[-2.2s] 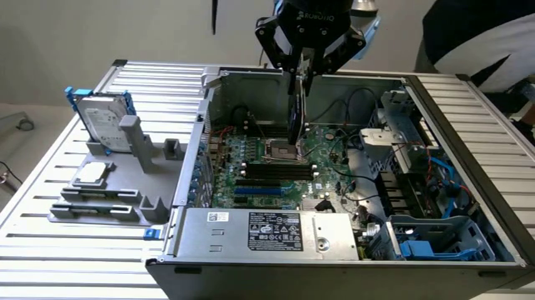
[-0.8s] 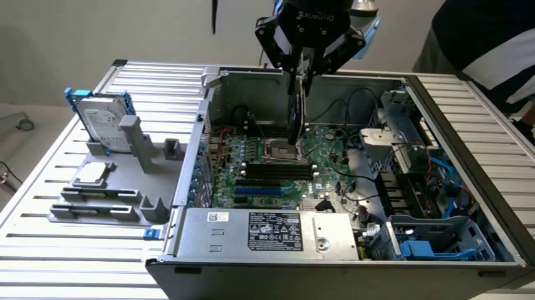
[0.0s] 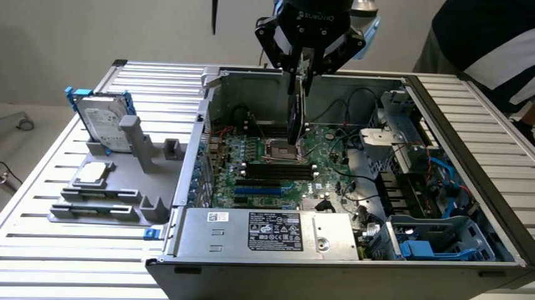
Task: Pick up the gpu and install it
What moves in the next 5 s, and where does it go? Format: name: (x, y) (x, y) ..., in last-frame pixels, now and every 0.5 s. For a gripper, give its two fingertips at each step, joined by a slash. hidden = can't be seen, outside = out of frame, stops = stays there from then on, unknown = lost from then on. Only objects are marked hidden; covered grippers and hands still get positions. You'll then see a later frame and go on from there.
gripper: (302, 91)/(290, 90) (302, 91)/(290, 90) (301, 91)/(289, 90) (300, 92)/(289, 92) (299, 93)/(288, 93) (298, 94)/(288, 95) (297, 95)/(287, 96) (296, 96)/(287, 98) (296, 97)/(286, 100) stops

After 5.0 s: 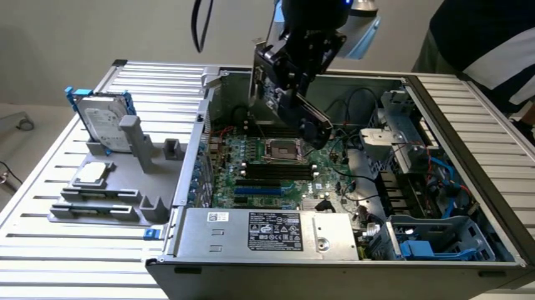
graphics card with black cooler: (290, 112) (289, 112) (288, 113) (288, 113) (287, 113) (286, 113) (285, 113) (282, 114) (278, 116) (276, 119) (275, 122)
gripper: (295, 99)/(287, 103) (294, 101)/(287, 105) (294, 102)/(288, 107) (294, 103)/(288, 109) (293, 105)/(288, 111) (292, 105)/(288, 112) (290, 105)/(287, 112) (286, 106)/(283, 112) (282, 108)/(280, 115) (281, 111)/(279, 118) (280, 114)/(279, 122)

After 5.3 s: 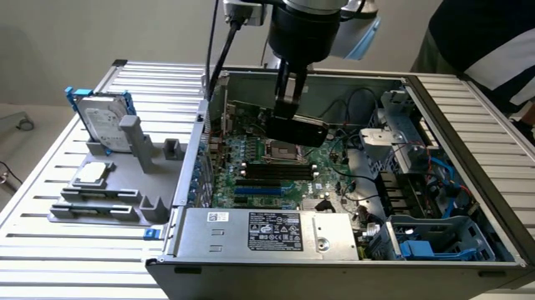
graphics card with black cooler: (274, 124) (272, 128) (271, 132) (269, 136) (267, 139) (266, 141) (264, 144) (263, 146) (262, 149) (261, 151) (261, 153)
gripper: (280, 116)/(279, 124) (278, 120)/(278, 128) (276, 124)/(276, 132) (274, 128)/(274, 136) (271, 132)/(271, 140) (268, 136)/(269, 144) (266, 139)/(266, 147) (266, 141)/(267, 149) (265, 142)/(265, 150) (266, 144)/(266, 152) (265, 147)/(265, 155)

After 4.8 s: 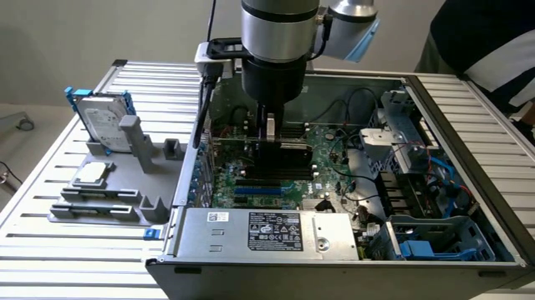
graphics card with black cooler: (261, 152) (260, 155) (259, 159) (259, 162) (258, 166) (257, 169) (256, 172) (256, 174) stops
gripper: (265, 146)/(266, 154) (264, 149)/(265, 157) (264, 153)/(264, 161) (263, 157)/(263, 165) (262, 160)/(263, 168) (262, 164)/(262, 172) (261, 167)/(261, 175) stops

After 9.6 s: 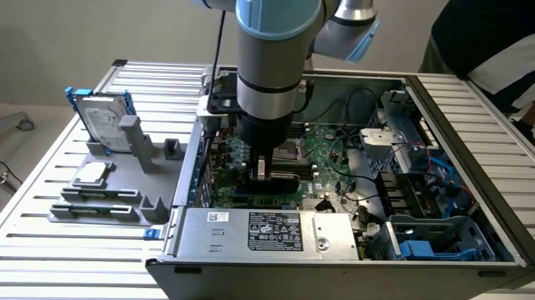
gripper: (258, 175)/(258, 183) (258, 171)/(258, 185) (258, 168)/(258, 183) (258, 163)/(258, 177) (258, 156)/(258, 171) (258, 153)/(258, 167) (258, 158)/(258, 162) (258, 160)/(258, 160) stops

